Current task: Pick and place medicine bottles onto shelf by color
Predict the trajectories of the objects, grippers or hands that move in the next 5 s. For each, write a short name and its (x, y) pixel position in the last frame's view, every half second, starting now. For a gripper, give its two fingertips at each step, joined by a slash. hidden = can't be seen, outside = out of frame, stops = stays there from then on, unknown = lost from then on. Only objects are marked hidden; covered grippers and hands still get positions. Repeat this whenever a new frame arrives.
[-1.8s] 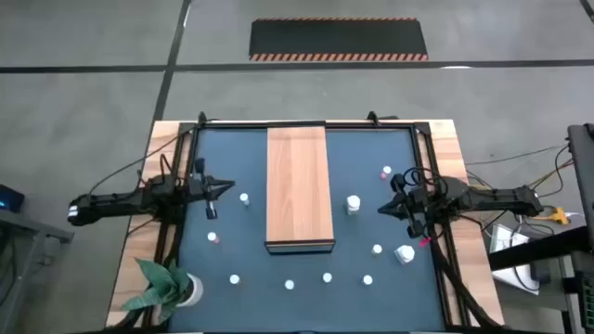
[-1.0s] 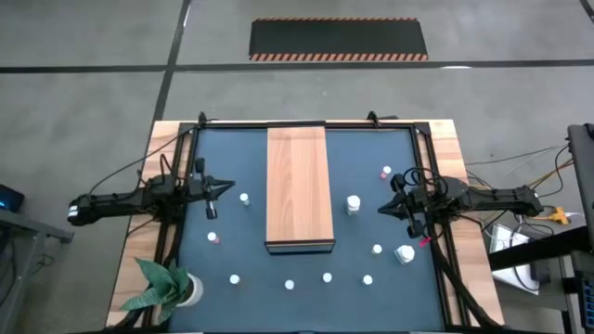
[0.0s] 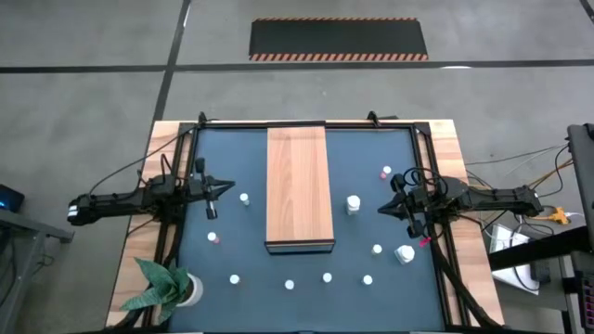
robot's left gripper: (236, 185)/(236, 186) (236, 185)/(236, 186) (236, 185)/(236, 186) (236, 185)/(236, 185) (228, 177)/(228, 177) (218, 171)/(218, 171) (215, 169)/(215, 169) stops
robot's right gripper: (373, 214)/(373, 214) (373, 214)/(373, 214) (373, 212)/(373, 212) (373, 188)/(373, 188) (374, 185)/(374, 185) (375, 172)/(375, 172) (360, 162)/(360, 162) (384, 159)/(384, 159) (385, 167)/(392, 164) (379, 171)/(392, 167) (380, 172)/(392, 168)

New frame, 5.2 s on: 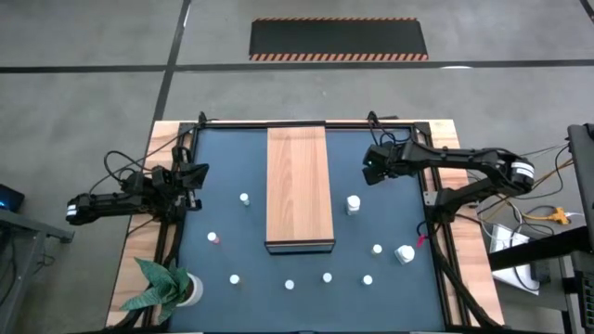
robot's right gripper: (380, 171)/(392, 166) (380, 172)/(390, 168) (381, 172)/(387, 170) (382, 158)/(388, 155) (354, 156)/(358, 152) (314, 159)/(317, 153) (289, 162)/(291, 157) (288, 161)/(291, 152) (290, 154)/(294, 142) (313, 160)/(315, 154) (308, 177)/(308, 177)

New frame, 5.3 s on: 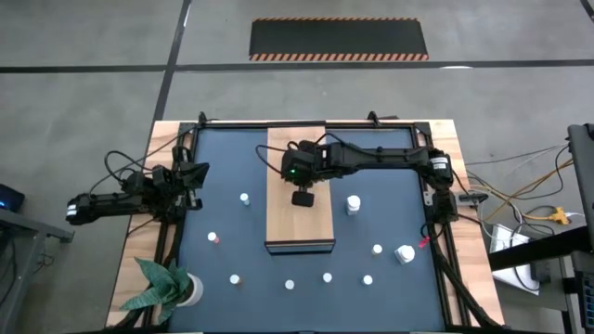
robot's left gripper: (215, 166)/(215, 166) (216, 167)/(216, 167) (216, 167)/(216, 167) (216, 167)/(216, 167) (216, 167)/(216, 167) (216, 167)/(216, 167) (216, 167)/(216, 167) (218, 168)/(218, 168) (209, 166)/(209, 166) (220, 166)/(220, 166) (229, 165)/(229, 165)
robot's right gripper: (295, 174)/(295, 174) (291, 162)/(291, 162) (288, 152)/(288, 152) (286, 147)/(286, 147) (288, 140)/(288, 140) (285, 145)/(285, 145) (280, 139)/(280, 139) (283, 146)/(283, 146) (304, 195)/(304, 195) (325, 219)/(325, 219) (343, 204)/(343, 204)

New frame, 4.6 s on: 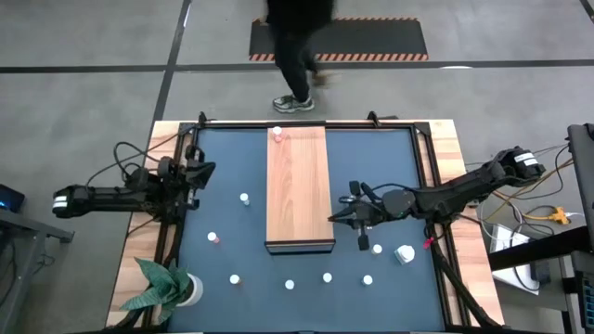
green medicine bottle with white cap: (245, 199) (245, 199) (245, 199) (245, 199) (245, 199) hidden hidden hidden hidden hidden (266, 177)
robot's left gripper: (224, 167)/(223, 167) (232, 165)/(232, 165) (240, 164)/(240, 164) (246, 181)/(246, 181) (236, 190)/(238, 197) (238, 189)/(241, 202) (242, 191)/(245, 203) (244, 193)/(247, 204) (244, 196)/(246, 202) (244, 191)/(246, 197) (271, 171)/(273, 177)
robot's right gripper: (328, 220)/(328, 220) (347, 200)/(347, 200) (357, 197)/(357, 197) stops

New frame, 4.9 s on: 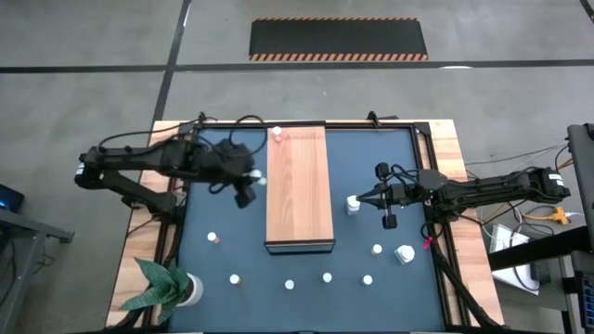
green medicine bottle with white cap: (259, 177) (296, 175) (296, 177) (295, 178) (295, 178) (295, 178) (295, 178) (295, 178) (296, 175) (296, 168) (297, 161)
robot's left gripper: (258, 171)/(261, 178) (293, 170)/(296, 176) (293, 170)/(296, 178) (288, 167)/(293, 180) (286, 208)/(287, 222) (284, 224)/(282, 234) (265, 213)/(265, 219) (254, 208)/(254, 215) stops
robot's right gripper: (355, 199)/(355, 199) (355, 199)/(355, 199) (355, 199)/(355, 199) (355, 199)/(355, 199) (355, 202)/(355, 202) (334, 202)/(334, 202) (305, 200)/(305, 200) (291, 192)/(291, 192) (291, 183)/(291, 183) (291, 174)/(291, 174) (292, 170)/(292, 170)

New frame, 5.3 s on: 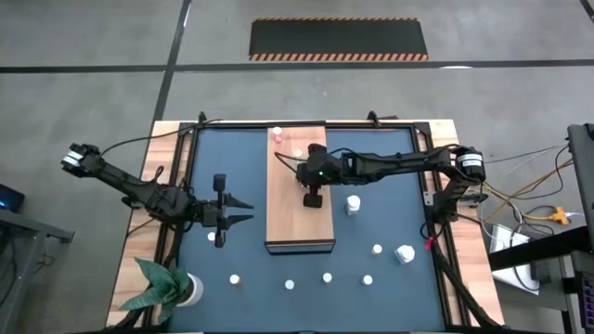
green medicine bottle with white cap: (298, 157) (298, 157) (298, 157) (298, 150) (298, 147) (298, 143) (298, 137) stops
robot's right gripper: (297, 175)/(297, 175) (299, 169)/(299, 169) (297, 164)/(297, 164) (297, 159)/(297, 159) (297, 154)/(297, 154) (298, 149)/(298, 149) (298, 144)/(298, 144) (299, 142)/(299, 142) (308, 137)/(308, 137) (312, 143)/(312, 143) (337, 184)/(337, 184)

